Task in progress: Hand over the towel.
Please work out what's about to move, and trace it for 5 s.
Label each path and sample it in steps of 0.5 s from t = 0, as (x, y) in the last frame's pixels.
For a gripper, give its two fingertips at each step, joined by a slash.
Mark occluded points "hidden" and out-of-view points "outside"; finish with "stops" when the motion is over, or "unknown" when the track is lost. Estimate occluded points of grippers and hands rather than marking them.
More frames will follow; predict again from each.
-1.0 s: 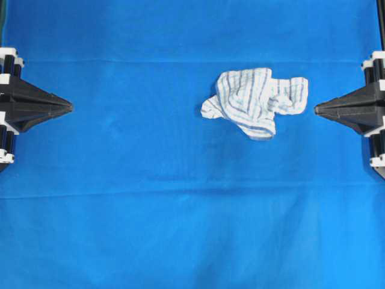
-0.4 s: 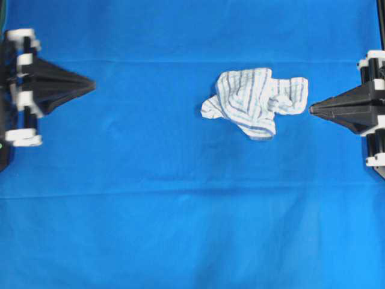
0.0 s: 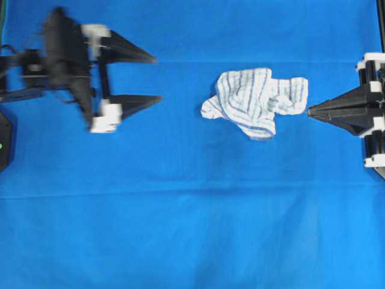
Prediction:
white towel with blue stripes: (254, 101) (254, 101) (257, 101) (241, 88) (223, 78) (201, 83) (179, 89) (158, 93) (147, 95) (148, 102) (160, 102)
robot's left gripper: (156, 52)/(163, 101) (218, 74)/(227, 112) (230, 84)/(239, 119) (225, 98)/(226, 105) (194, 63)/(195, 72) (128, 72)/(129, 82) (128, 75)/(129, 85) (132, 77)/(132, 87) (132, 81)/(132, 91) (135, 84)/(135, 95) (132, 71)/(134, 104)
robot's right gripper: (306, 128)/(305, 114) (304, 131)/(302, 117) (298, 134)/(296, 120) (298, 134)/(296, 120) (298, 133)/(297, 120) (298, 133)/(297, 119) (284, 135)/(282, 115) (185, 139)/(186, 88) (139, 141)/(141, 90) (139, 125)/(140, 106) (156, 127)/(157, 108)

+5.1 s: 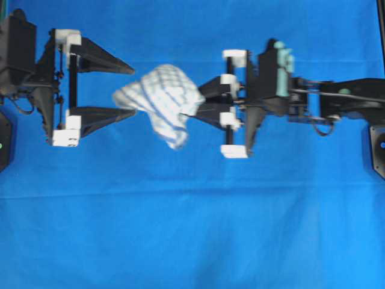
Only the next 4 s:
white towel with blue stripes: (162, 102) (221, 104) (212, 110) (205, 117) (205, 123) stops
robot's left gripper: (127, 63)/(129, 112) (87, 57)/(87, 113) (90, 58)/(90, 114) (90, 59)/(90, 114) (90, 62)/(90, 116) (90, 63)/(91, 117) (90, 62)/(90, 116) (90, 62)/(90, 116) (57, 68)/(56, 121)
robot's right gripper: (167, 127)/(167, 107) (229, 125)/(228, 105) (220, 125)/(220, 107) (209, 135)/(211, 120) (209, 141)/(210, 127) (205, 148)/(211, 111) (225, 127)/(228, 80) (239, 126)/(241, 76) (285, 126)/(285, 75)

